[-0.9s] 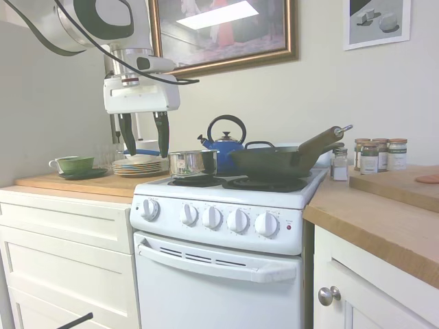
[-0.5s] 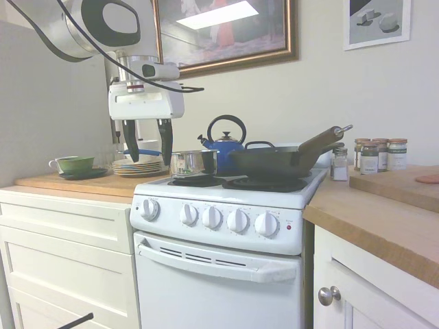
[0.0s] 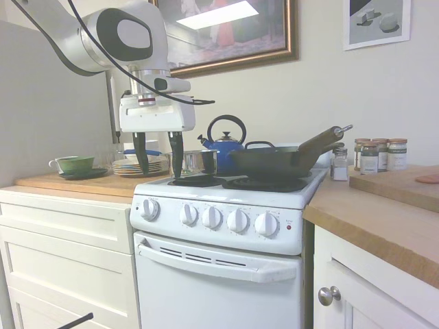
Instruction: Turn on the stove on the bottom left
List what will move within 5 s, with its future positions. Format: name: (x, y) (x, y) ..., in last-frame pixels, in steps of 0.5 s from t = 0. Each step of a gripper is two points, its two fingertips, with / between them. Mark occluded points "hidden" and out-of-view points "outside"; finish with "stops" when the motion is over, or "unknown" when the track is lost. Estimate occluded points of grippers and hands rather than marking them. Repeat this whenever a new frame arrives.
robot gripper: (145, 174)/(177, 178) (165, 185)/(197, 188) (170, 189)/(201, 191) (174, 191)/(196, 194) (178, 195)/(189, 196) (181, 200)/(188, 200) (184, 205)/(190, 206) (185, 206)/(191, 207) (183, 206)/(188, 207) (180, 209)/(185, 210) (176, 215)/(180, 213)

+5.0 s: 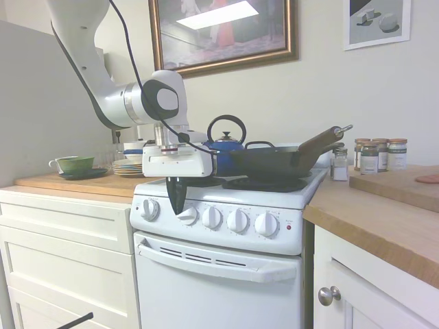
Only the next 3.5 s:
robot gripper: (176, 215)/(180, 213) (177, 218)/(180, 215) (176, 225)/(179, 224) (174, 226)/(178, 225) (167, 223)/(172, 223) (159, 211)/(164, 211) (160, 206)/(165, 206) (158, 199)/(167, 201)

